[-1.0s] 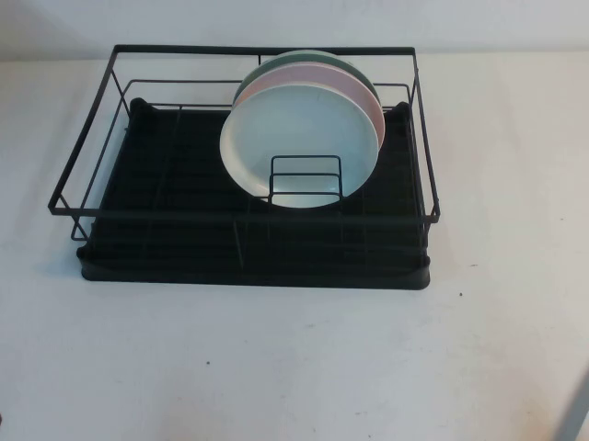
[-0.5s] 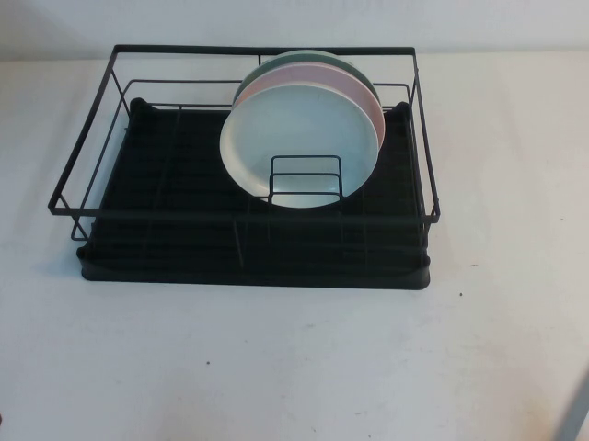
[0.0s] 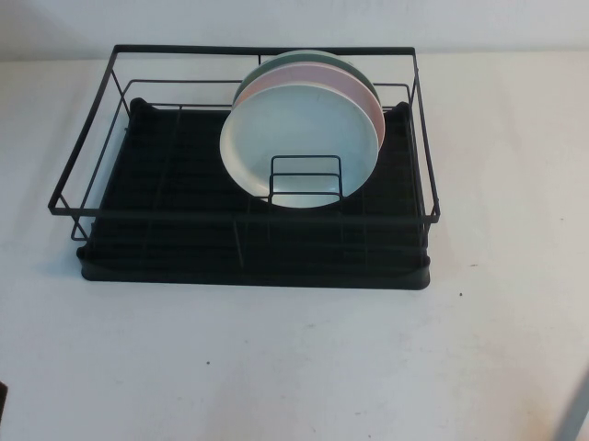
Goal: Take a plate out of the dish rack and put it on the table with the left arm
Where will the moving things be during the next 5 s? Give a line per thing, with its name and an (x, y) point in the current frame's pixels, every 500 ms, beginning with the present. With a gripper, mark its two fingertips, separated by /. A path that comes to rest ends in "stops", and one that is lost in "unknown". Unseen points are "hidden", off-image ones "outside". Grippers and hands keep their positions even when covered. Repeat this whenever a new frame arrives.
white plate: (299, 145) (299, 145) (299, 145) (299, 145) (299, 145) (299, 145) (301, 130) (302, 110) (304, 91) (245, 95) (229, 210)
robot's left gripper: outside outside outside (37, 108)/(37, 108) (239, 69)/(246, 82) (316, 58)/(325, 104) (318, 71)/(326, 110) (315, 82)/(321, 106) (310, 51)/(312, 57) outside (172, 176)/(175, 175)

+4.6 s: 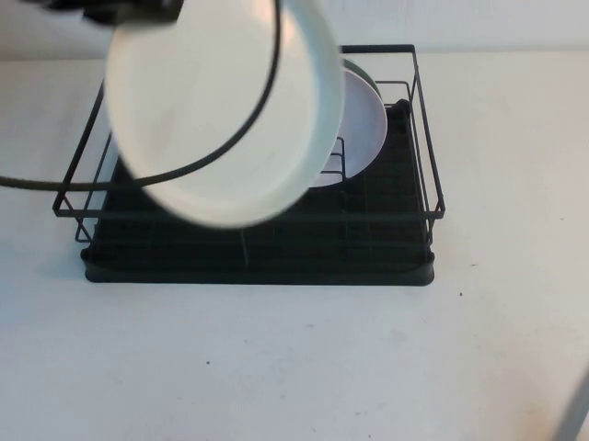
white plate: (225, 97) (230, 251) (238, 364) (252, 368) (259, 370) stops
robot's left gripper: (160, 12)/(166, 14) (177, 256)/(180, 254) (162, 339)/(166, 338) (176, 338)/(195, 329) (153, 300)/(174, 299) (47, 231)/(48, 231) (64, 424)/(64, 424) outside outside outside (15, 427)/(16, 428)

